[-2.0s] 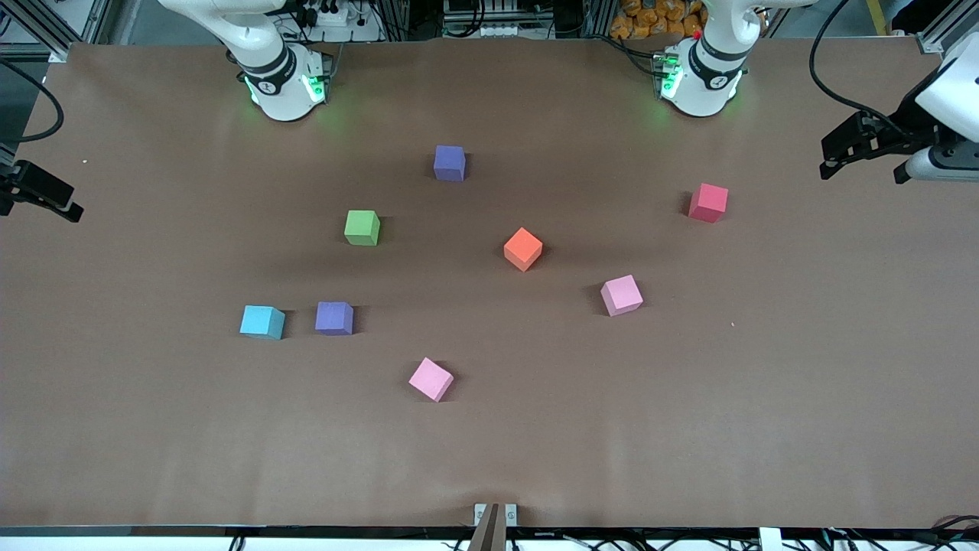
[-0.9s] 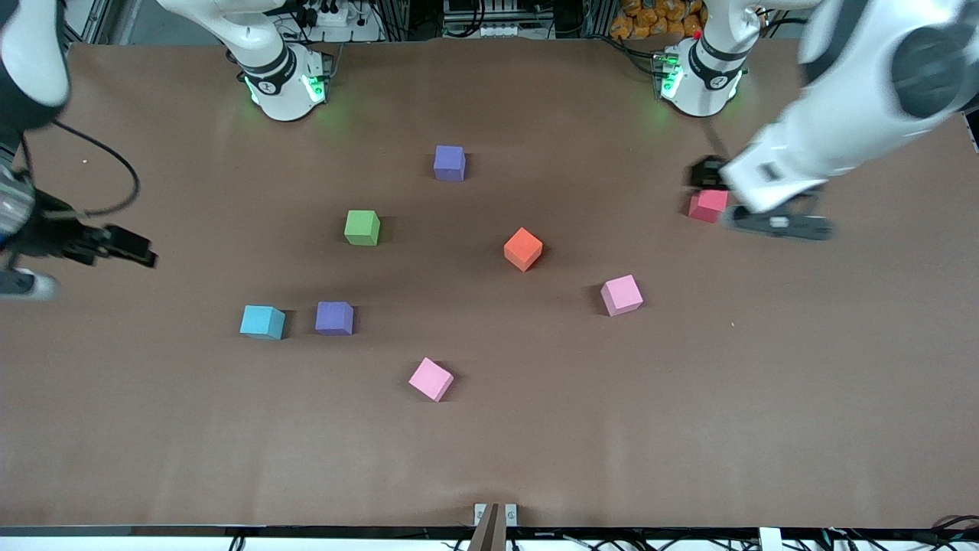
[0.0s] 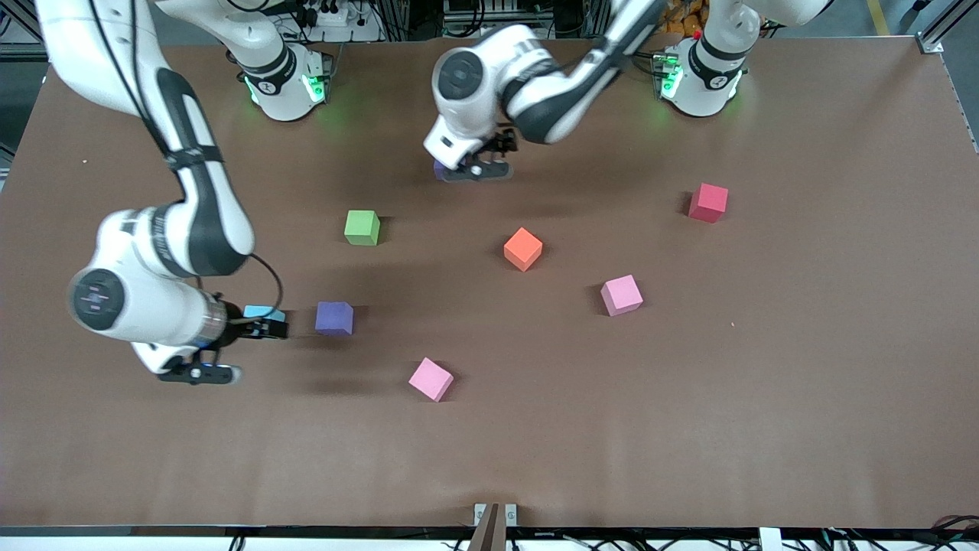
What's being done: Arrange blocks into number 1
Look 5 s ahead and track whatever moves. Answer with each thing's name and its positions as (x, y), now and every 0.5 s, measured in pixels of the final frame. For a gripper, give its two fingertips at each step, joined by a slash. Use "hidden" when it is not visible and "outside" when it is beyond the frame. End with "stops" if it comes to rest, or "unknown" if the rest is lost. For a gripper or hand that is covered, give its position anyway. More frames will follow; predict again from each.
purple block: (450, 162) (450, 162) (450, 162) (450, 162) (451, 164) (452, 176) (450, 202) (448, 214) stops
purple block: (333, 318) (333, 318) (333, 318) (334, 318) (337, 318) (333, 319) (323, 320) (318, 313) (317, 299) (345, 290) (377, 280)
robot's left gripper: (460, 157)/(502, 154) (439, 156)/(477, 155) (431, 163)/(469, 164) (431, 164)/(468, 166) (431, 159)/(467, 161) (438, 164)/(461, 165) (435, 202)/(459, 203) (434, 211)/(457, 213) (426, 211)/(463, 214) (421, 221)/(461, 222) (487, 273)/(525, 255)
robot's right gripper: (236, 332)/(281, 334) (273, 336)/(315, 338) (302, 336)/(343, 337) (306, 333)/(346, 334) (310, 327)/(349, 328) (319, 326)/(343, 327) (311, 330)/(336, 331) (304, 320)/(330, 322) (298, 306)/(325, 309) (325, 297)/(351, 300) (345, 290)/(371, 293)

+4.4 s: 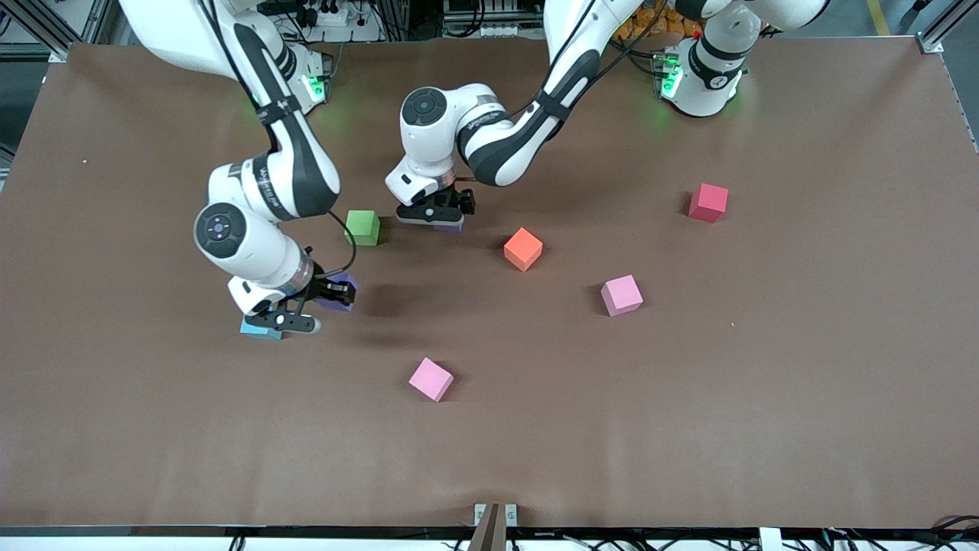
purple block: (338, 292) (370, 282) (403, 271) (434, 261) (439, 249) (442, 241) (443, 237) stops
orange block: (523, 249) (523, 249) (523, 249) (523, 249) (523, 249) (523, 249) (520, 246) (516, 240) (497, 213) (467, 170) (459, 162)
robot's left gripper: (418, 216)/(458, 218) (471, 265)/(511, 251) (503, 268)/(536, 244) (502, 261)/(531, 236) (505, 256)/(532, 230) (508, 253)/(536, 227) (513, 254)/(536, 232) (514, 252)/(532, 237) (482, 216)/(505, 205) (446, 160)/(471, 156) (447, 156)/(470, 157)
robot's right gripper: (321, 299)/(347, 302) (335, 294)/(360, 296) (393, 276)/(418, 279) (425, 260)/(449, 263) (432, 248)/(455, 251) (431, 242)/(454, 245) (427, 238)/(461, 242) (391, 242)/(430, 245) (345, 235)/(384, 235) (341, 231)/(378, 231) (338, 226)/(376, 227)

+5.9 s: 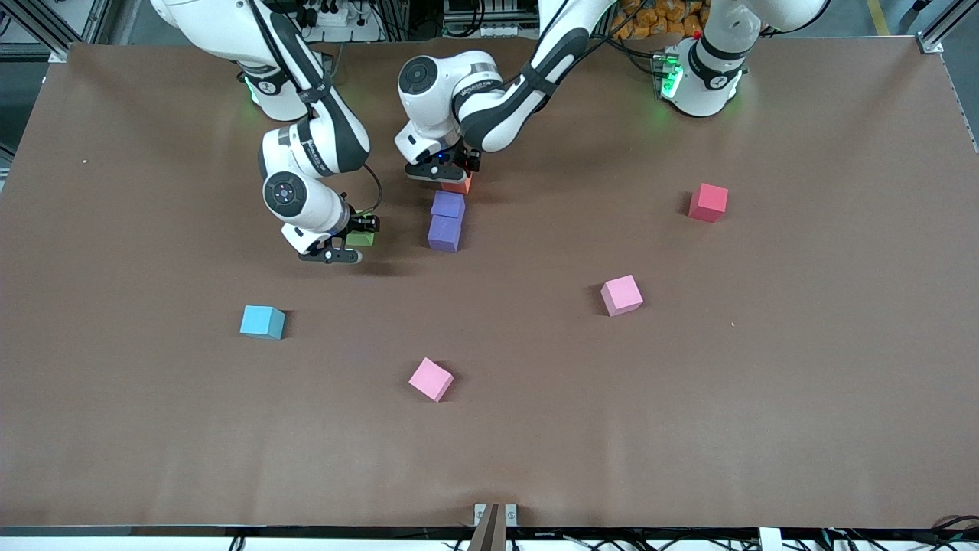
green block: (361, 228) (359, 240) (356, 251) (356, 259) (357, 265) (372, 282) (404, 290) (431, 283) (439, 275) (443, 271) (446, 267)
robot's left gripper: (444, 171)/(466, 173) (440, 177)/(463, 179) (441, 186)/(466, 188) (433, 185)/(470, 188) (435, 191)/(475, 192) (546, 276)/(589, 262) (603, 293)/(645, 279) (600, 293)/(641, 282) (608, 289)/(648, 279) (606, 295)/(646, 285) (600, 299)/(638, 289)
robot's right gripper: (346, 228)/(371, 229) (347, 240)/(371, 240) (342, 249)/(367, 250) (346, 260)/(371, 259) (346, 262)/(372, 261) (359, 281)/(385, 278) (393, 292)/(419, 292) (420, 274)/(446, 276) (431, 266)/(455, 269) (429, 264)/(454, 267) (430, 258)/(463, 261)

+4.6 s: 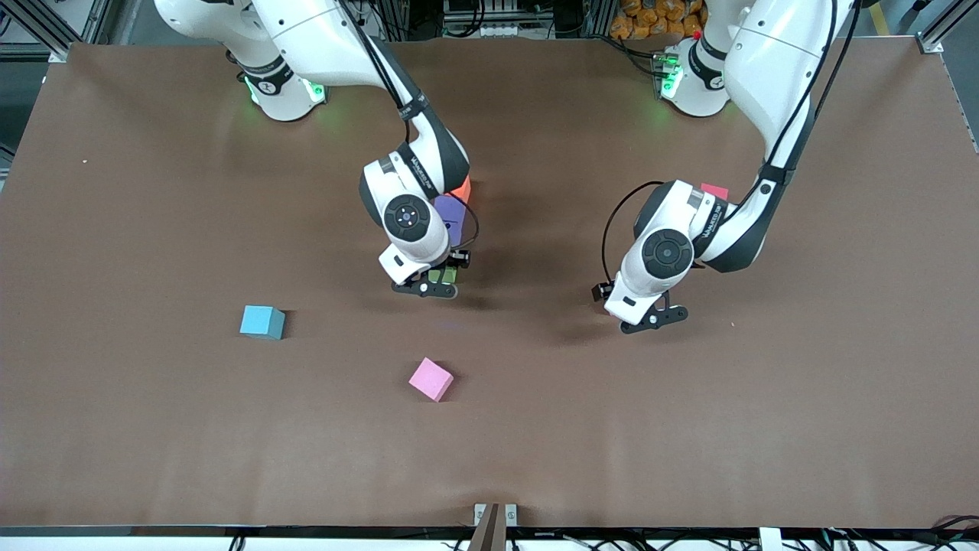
pink block: hidden (621, 295) (621, 295) hidden (511, 193) (466, 140) (463, 145) (461, 155) (458, 165) stops
robot's left gripper: (605, 296)/(645, 286) (599, 298)/(637, 288) (604, 296)/(630, 290) (583, 277)/(608, 272) (495, 186)/(521, 184) (448, 124)/(471, 123) (450, 140)/(472, 138) (446, 153)/(468, 152) (446, 163)/(468, 163) (441, 167)/(466, 168) (430, 167)/(466, 168)
robot's right gripper: (430, 263)/(455, 265) (428, 258)/(465, 261) (406, 268)/(447, 274) (291, 283)/(341, 288) (170, 277)/(226, 284) (98, 251)/(160, 256) (34, 228)/(99, 235) (21, 226)/(86, 235) (23, 226)/(88, 235) (26, 227)/(91, 235) (34, 225)/(99, 234)

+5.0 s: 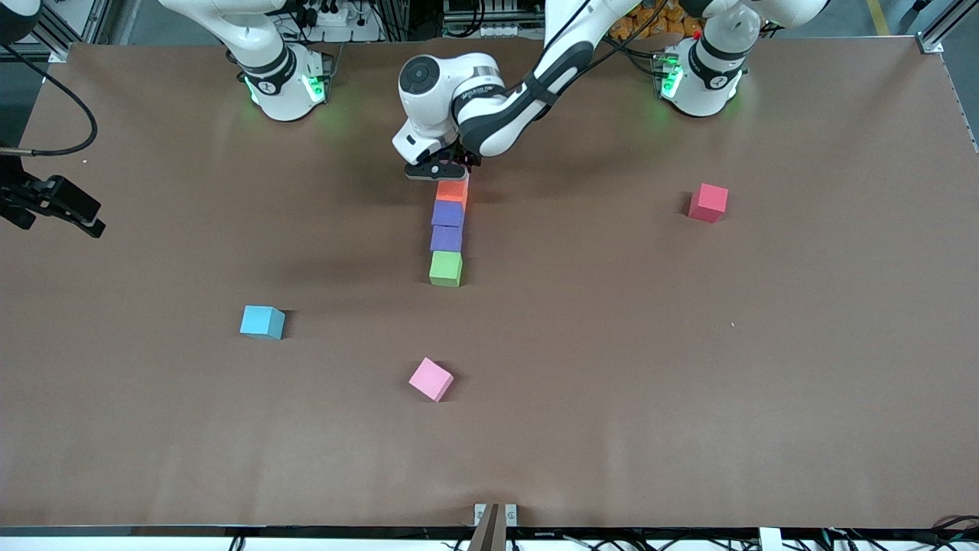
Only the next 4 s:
robot's left gripper: (430, 167)/(466, 168) (455, 201)/(499, 196) (569, 291)/(618, 280) (705, 325)/(755, 305) (760, 285)/(810, 263) (781, 235)/(838, 221) (810, 217)/(875, 211) (816, 168)/(885, 170) (818, 174)/(885, 176)

